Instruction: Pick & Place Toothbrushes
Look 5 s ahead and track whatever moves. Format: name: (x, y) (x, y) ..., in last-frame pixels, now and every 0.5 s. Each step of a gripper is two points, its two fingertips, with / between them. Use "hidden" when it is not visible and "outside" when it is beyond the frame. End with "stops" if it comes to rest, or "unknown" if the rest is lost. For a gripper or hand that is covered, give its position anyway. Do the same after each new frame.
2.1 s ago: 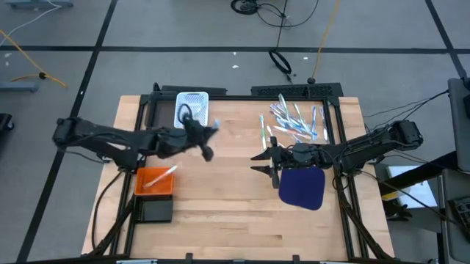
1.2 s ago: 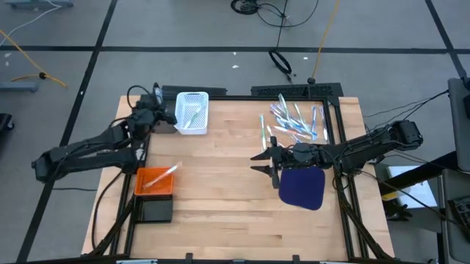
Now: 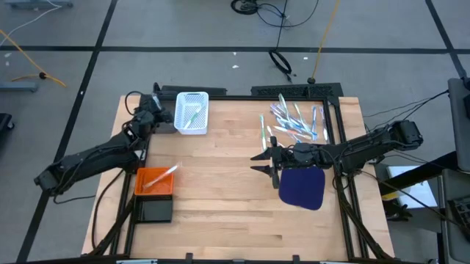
blue toothbrush: (289, 120) (289, 120) (289, 120) (289, 120) (289, 120) (289, 120) (289, 120) (287, 120) (280, 124) (265, 135) (256, 141)
robot's left gripper: (159, 108)/(165, 107) (166, 105)/(173, 105) (193, 123)/(194, 129) (197, 138)/(198, 145) (202, 143)/(203, 150) (202, 142)/(204, 149) (202, 142)/(204, 149) (202, 142)/(204, 149) (203, 142)/(204, 149) (214, 144)/(215, 152) (237, 142)/(239, 152)
robot's right gripper: (251, 166)/(251, 159) (251, 167)/(252, 160) (255, 151)/(257, 145) (268, 137)/(272, 132) (284, 128)/(289, 124) (290, 126)/(294, 123) (293, 126)/(294, 125) (291, 123)/(292, 123) (273, 124)/(274, 124) (259, 134)/(259, 134) (255, 139)/(255, 139)

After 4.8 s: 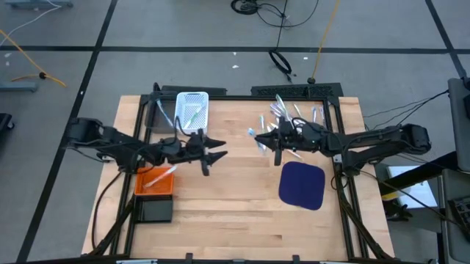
blue toothbrush: (256, 141) (256, 142) (256, 145) (256, 145) (255, 145) (251, 144) hidden hidden (164, 104) (158, 103) (159, 105)
robot's left gripper: (227, 143)/(229, 153) (247, 143)/(249, 153) (255, 142)/(258, 152) (257, 146)/(257, 148) (257, 147)/(257, 147) (252, 145)/(252, 145) (218, 127)/(218, 127) (183, 112)/(183, 112) (165, 106)/(165, 106) (157, 105)/(157, 105) (160, 110)/(160, 110)
robot's right gripper: (255, 137)/(255, 137) (255, 139)/(255, 139) (255, 142)/(255, 142) (255, 142)/(255, 142) (255, 143)/(255, 141) (255, 146)/(256, 137) (258, 151)/(258, 144) (259, 164)/(259, 156) stops

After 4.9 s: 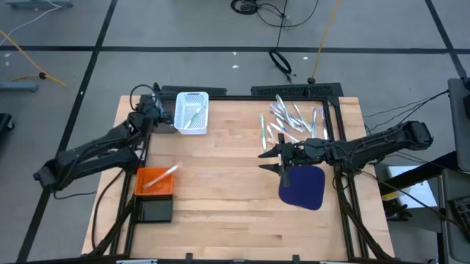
pink toothbrush: (286, 133) (286, 133) (286, 133) (286, 133) (286, 133) (286, 133) (286, 133) (286, 133) (286, 133) (282, 132) (265, 130)
robot's left gripper: (160, 109)/(160, 109) (160, 112)/(160, 112) (156, 111)/(163, 110) (171, 106)/(179, 108) (196, 128)/(198, 136) (209, 146)/(210, 157) (218, 153)/(218, 164) (223, 153)/(224, 165) (223, 153)/(224, 165) (223, 153)/(224, 165) (223, 149)/(224, 161)
robot's right gripper: (259, 165)/(259, 157) (259, 165)/(259, 157) (259, 165)/(259, 157) (260, 166)/(259, 158) (261, 155)/(262, 147) (274, 140)/(277, 135) (290, 136)/(294, 131) (296, 141)/(301, 137) (297, 143)/(300, 140) (297, 140)/(297, 140) (275, 138)/(275, 138)

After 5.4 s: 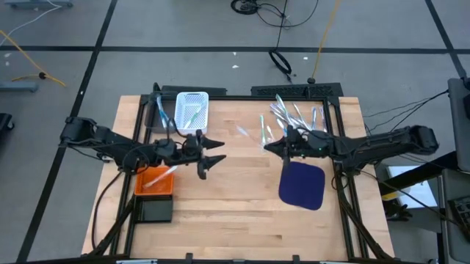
pink toothbrush: (251, 138) (247, 147) (247, 148) (247, 149) (234, 152) (202, 159) (175, 166) (168, 171) (161, 176) (155, 180) (154, 181)
robot's left gripper: (225, 143)/(226, 156) (242, 143)/(244, 156) (244, 145)/(245, 152) (245, 148)/(245, 149) (241, 152)/(241, 153) (203, 161)/(203, 162) (180, 165)/(180, 166) (175, 161)/(175, 161) (160, 163)/(160, 163) (157, 167)/(157, 167) (158, 170)/(158, 170)
robot's right gripper: (265, 147)/(265, 147) (260, 155)/(260, 155) (260, 155)/(260, 155) (259, 155)/(259, 155) stops

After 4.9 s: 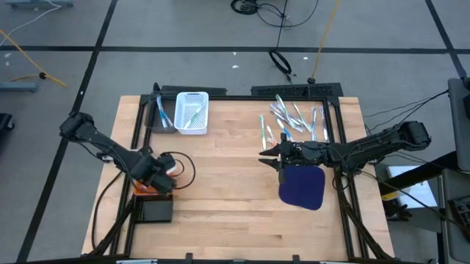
pink toothbrush: (275, 143) (275, 143) (275, 143) (275, 143) (275, 143) (275, 143) (272, 142) (263, 139) (259, 145) (258, 155) (258, 155)
robot's left gripper: (158, 169)/(158, 170) (157, 166)/(160, 172) (179, 153)/(183, 161) (199, 152)/(202, 160) (200, 149)/(203, 158) (200, 150)/(203, 158) (200, 150)/(203, 158) (200, 150)/(203, 158) (206, 149)/(209, 158) (223, 151)/(224, 160) (238, 149)/(239, 158)
robot's right gripper: (259, 159)/(260, 154) (259, 159)/(260, 155) (261, 158)/(262, 154) (275, 144)/(278, 141) (277, 148)/(279, 146) (278, 150)/(281, 147) (276, 150)/(276, 149) (272, 145)/(272, 145) (265, 153)/(265, 153) (266, 161)/(266, 161) (265, 162)/(265, 162)

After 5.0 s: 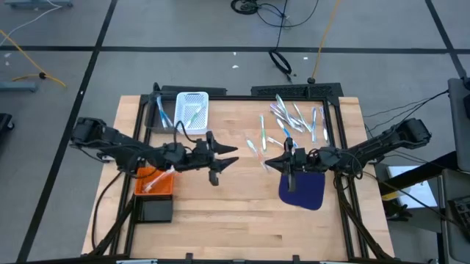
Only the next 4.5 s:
pink toothbrush: (258, 155) (258, 155) (258, 157) (248, 155) (239, 152) (202, 158) (167, 165) (159, 173) (156, 177) (155, 180)
robot's left gripper: (238, 149)/(239, 158) (256, 148)/(257, 157) (258, 153)/(258, 155) (258, 155)/(258, 156) (248, 157)/(248, 157) (207, 159)/(207, 159) (177, 162)/(177, 162) (164, 164)/(164, 165) (156, 169)/(156, 170) (155, 167)/(157, 169)

